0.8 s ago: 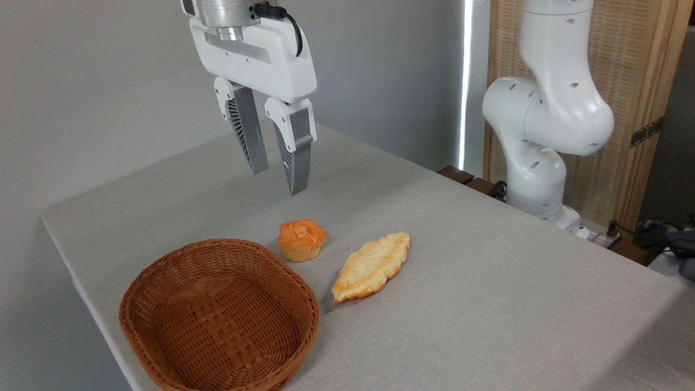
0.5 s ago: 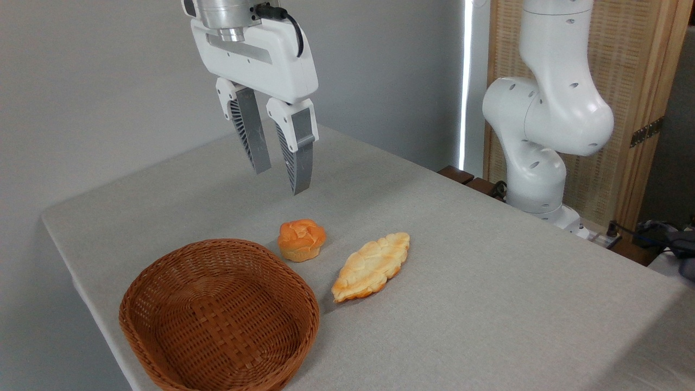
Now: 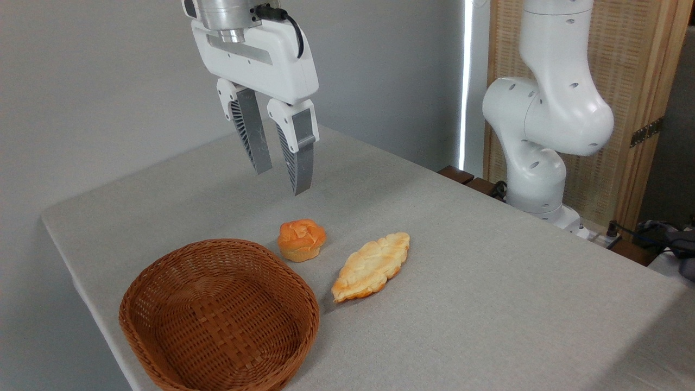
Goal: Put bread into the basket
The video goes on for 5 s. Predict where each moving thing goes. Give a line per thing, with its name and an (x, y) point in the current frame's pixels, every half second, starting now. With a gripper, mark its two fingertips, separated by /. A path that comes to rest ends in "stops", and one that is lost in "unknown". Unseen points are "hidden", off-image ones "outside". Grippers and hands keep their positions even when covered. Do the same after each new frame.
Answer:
orange muffin bread: (302, 240) (302, 240) (302, 240) (302, 240) (299, 235) (298, 234) (299, 234) (271, 237) (224, 242) (178, 247) (182, 256)
robot gripper: (265, 172)/(302, 193) (271, 176)/(301, 198) (283, 197)/(306, 218) (294, 218)/(311, 238) (297, 229)/(311, 249) (298, 235)/(308, 248) (300, 237)/(306, 245) (271, 238)/(279, 247) (224, 242)/(234, 252) (177, 245)/(189, 257) (181, 254)/(191, 268)

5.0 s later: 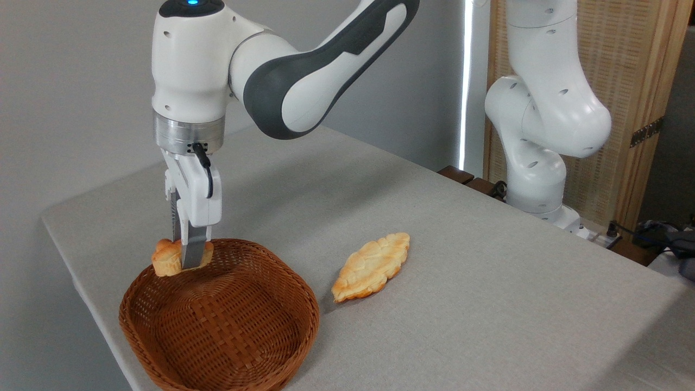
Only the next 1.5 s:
orange muffin bread: (182, 256) (195, 290) stops
robot gripper: (181, 254)/(191, 268) (181, 243)/(193, 276) (211, 202)/(237, 230) (229, 177)/(264, 203)

